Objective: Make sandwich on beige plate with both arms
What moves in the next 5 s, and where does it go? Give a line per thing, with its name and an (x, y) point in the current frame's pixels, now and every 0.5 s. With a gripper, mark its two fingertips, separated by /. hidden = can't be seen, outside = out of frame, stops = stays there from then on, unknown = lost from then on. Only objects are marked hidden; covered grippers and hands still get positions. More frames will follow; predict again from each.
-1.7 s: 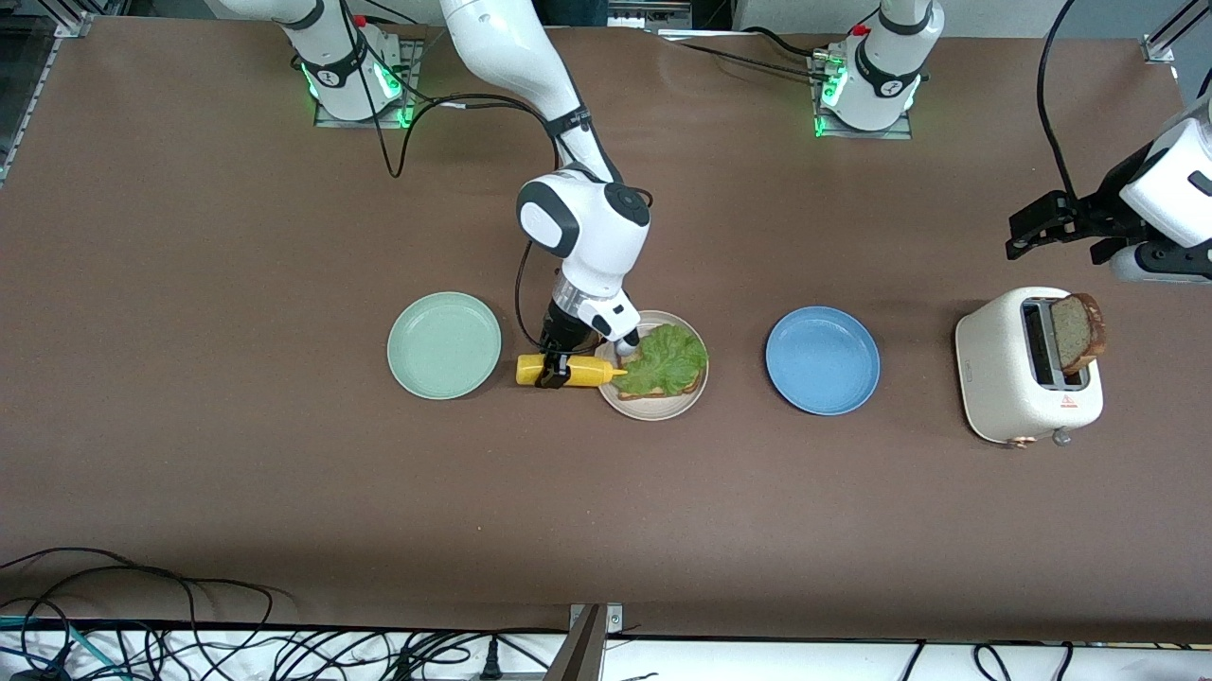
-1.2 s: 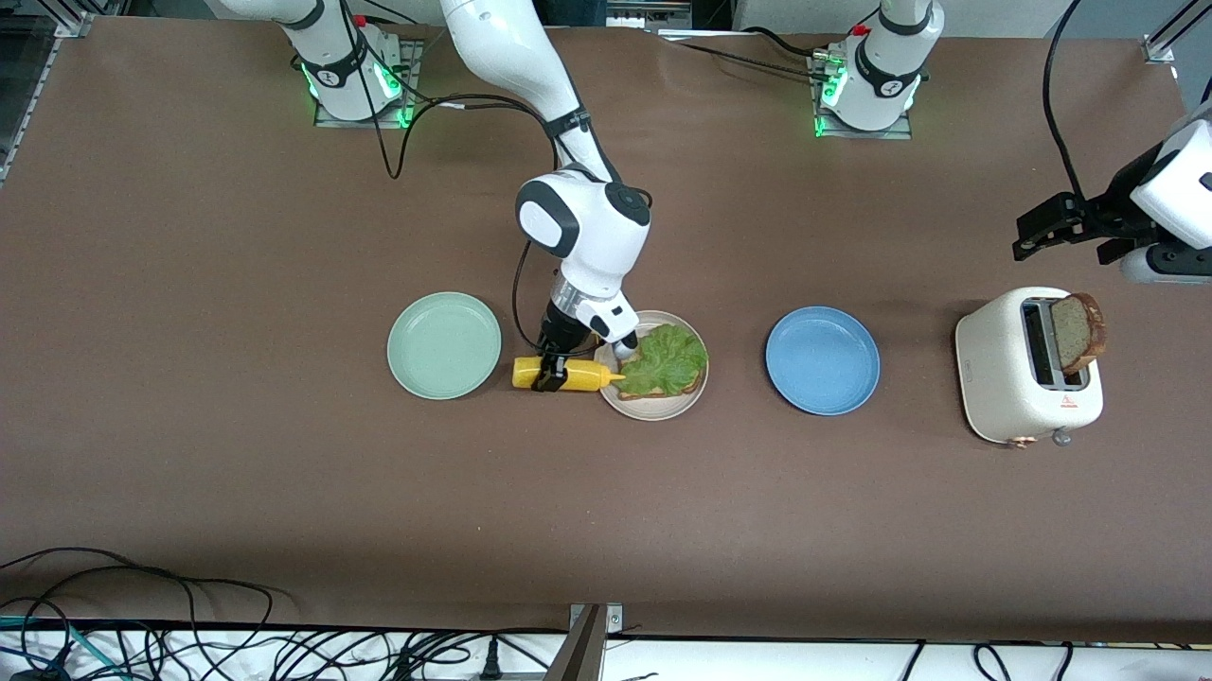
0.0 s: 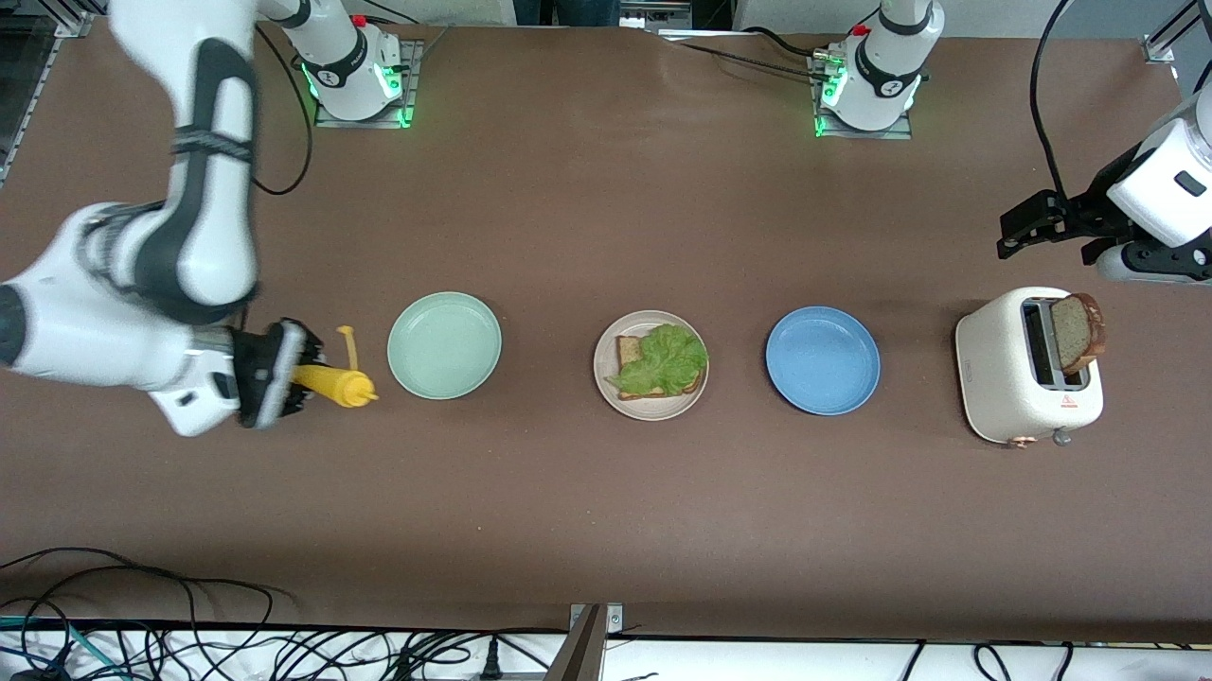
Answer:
yellow mustard bottle: (331, 384) (290, 350) (248, 315) (260, 308) (277, 308) stops
robot's right gripper: (329, 385)/(334, 370) (249, 345)/(251, 329) (265, 325)/(265, 311) (286, 324)/(287, 311) (305, 324)/(305, 311) (314, 323)/(314, 310) (309, 333)/(310, 298) (277, 333)/(280, 288) (221, 338)/(222, 290) (158, 352)/(155, 297) (150, 349)/(148, 294)

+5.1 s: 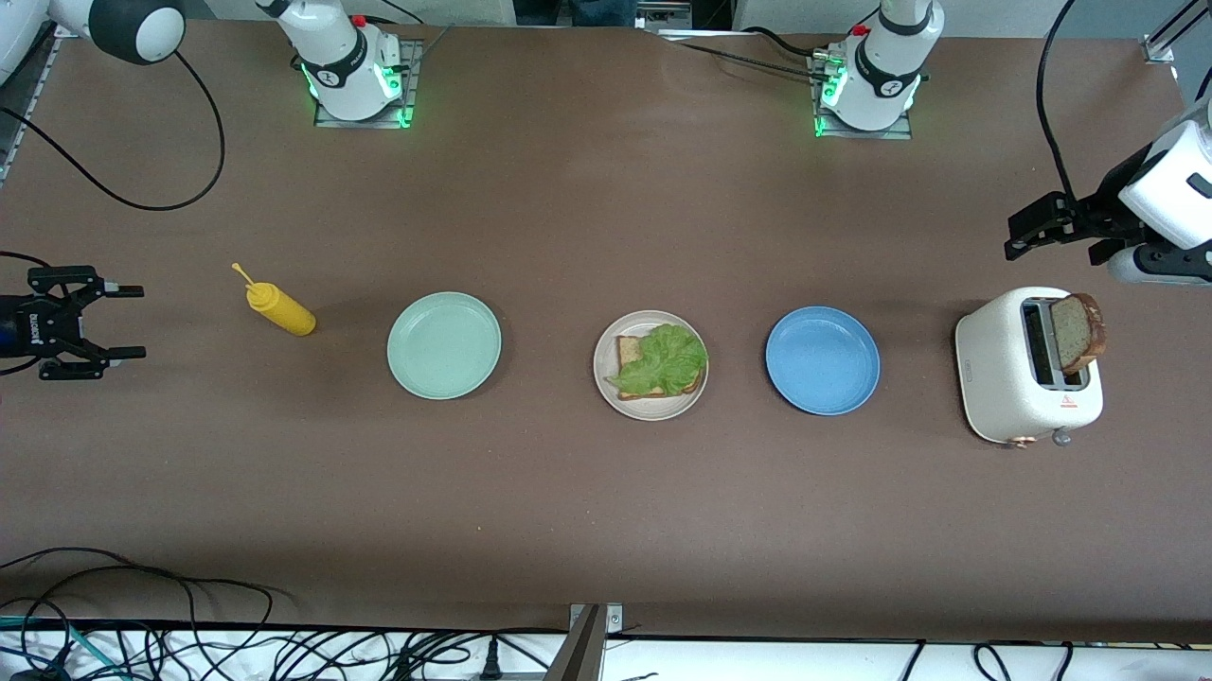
toasted bread slice: (1074, 333) (1074, 333) (1074, 333) (1074, 333) (1074, 333) (1074, 333) (1085, 326) (1099, 316) (1112, 306) (1033, 294) (884, 285)
robot's left gripper: (1010, 252)/(1087, 256) (1011, 252)/(1089, 256) (1037, 262)/(1113, 261) (1094, 292)/(1167, 287) (1084, 320)/(1149, 317) (1061, 330)/(1122, 328) (1073, 324)/(1095, 323) (1093, 318)/(1101, 318) (1134, 287)/(1141, 286) (1058, 271)/(1065, 273) (907, 269)/(912, 271)
robot's right gripper: (150, 349)/(148, 294) (148, 340)/(160, 288) (96, 294)/(146, 252) (95, 286)/(165, 260) (128, 294)/(200, 278) (138, 296)/(210, 282) (125, 296)/(197, 285) (109, 298)/(182, 288) (81, 299)/(159, 291) stops

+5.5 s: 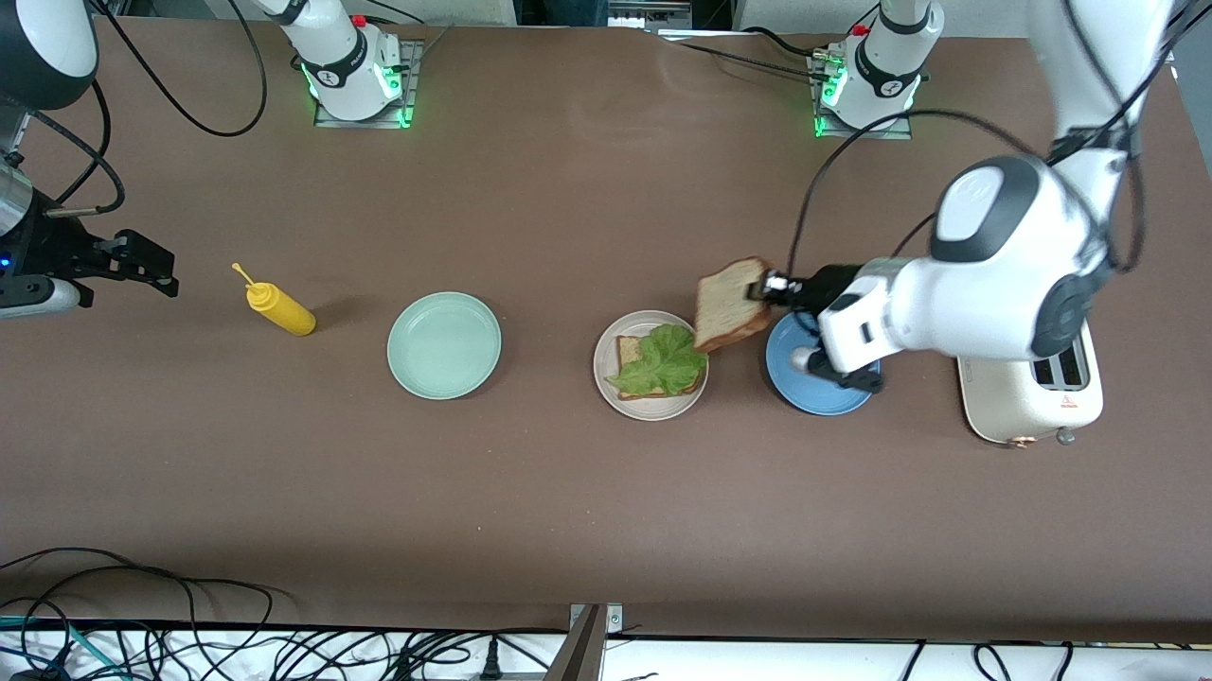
toasted bread slice: (733, 303) (664, 328) (653, 340) (652, 346) stops
robot's left gripper: (746, 291)/(750, 293) (684, 319)/(687, 320) (675, 334)/(676, 336) (677, 338)/(683, 346) (696, 345)/(711, 369) (742, 342)/(770, 372) (806, 313)/(852, 344) (904, 273)/(971, 296) (987, 256)/(1069, 273) (1000, 236)/(1080, 252) (988, 229)/(1066, 239)

